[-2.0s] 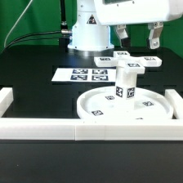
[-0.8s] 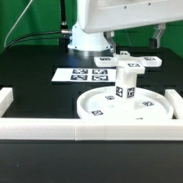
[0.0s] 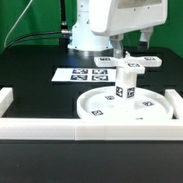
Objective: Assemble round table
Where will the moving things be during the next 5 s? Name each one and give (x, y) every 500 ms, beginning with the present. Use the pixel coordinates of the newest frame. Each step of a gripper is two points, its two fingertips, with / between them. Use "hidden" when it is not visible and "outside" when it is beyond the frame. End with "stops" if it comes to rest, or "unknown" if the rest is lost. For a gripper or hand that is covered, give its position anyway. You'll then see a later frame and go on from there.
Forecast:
gripper: (123, 56)/(142, 50) (119, 63)/(138, 57) (118, 67)/(137, 60) (120, 66)/(134, 61) (116, 65)/(137, 63) (117, 64)/(139, 65) (118, 64)/(138, 66) (121, 63)/(134, 66) (127, 62)/(128, 66) (130, 62)/(123, 67) (133, 52)/(126, 58)

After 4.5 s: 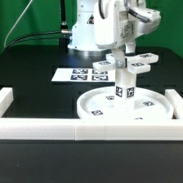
gripper: (130, 62)/(123, 67) (133, 52)/(126, 58) (132, 49)/(130, 52) (128, 47)/(147, 49) (123, 50)/(151, 49) (124, 49)/(159, 48) (126, 50)/(159, 48) (126, 53)/(148, 50) (125, 53)/(140, 50) (126, 57)/(132, 53) (122, 61)/(132, 56)

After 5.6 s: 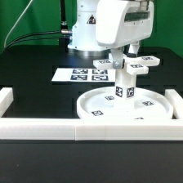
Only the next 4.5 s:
gripper: (120, 67)/(131, 62) (121, 66)/(129, 63) (116, 66)/(132, 63) (115, 64)/(137, 64) (115, 63)/(138, 65) (116, 63)/(136, 65) (120, 62)/(135, 66) (123, 61)/(132, 67) (128, 61)/(126, 66) (129, 59)/(125, 65)

